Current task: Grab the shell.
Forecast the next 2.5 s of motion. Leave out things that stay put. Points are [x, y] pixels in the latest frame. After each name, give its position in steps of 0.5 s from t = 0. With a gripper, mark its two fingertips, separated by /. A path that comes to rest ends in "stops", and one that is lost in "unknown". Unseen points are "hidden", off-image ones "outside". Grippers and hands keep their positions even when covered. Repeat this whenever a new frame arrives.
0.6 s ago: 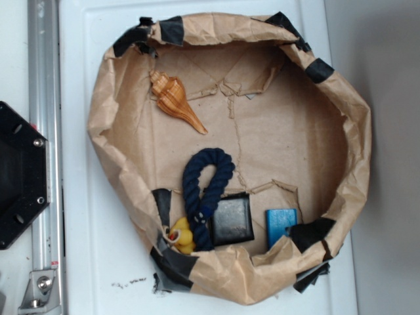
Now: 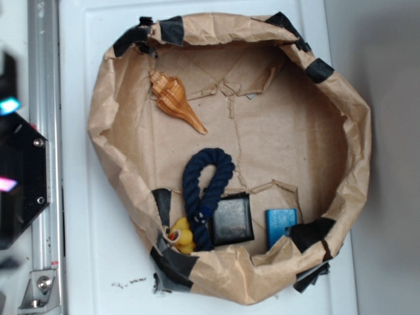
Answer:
black robot gripper: [12, 105]/[9, 184] [83, 93]/[68, 154] [155, 80]/[126, 123] [184, 81]/[155, 110] [186, 89]/[164, 110] [186, 88]/[168, 111]

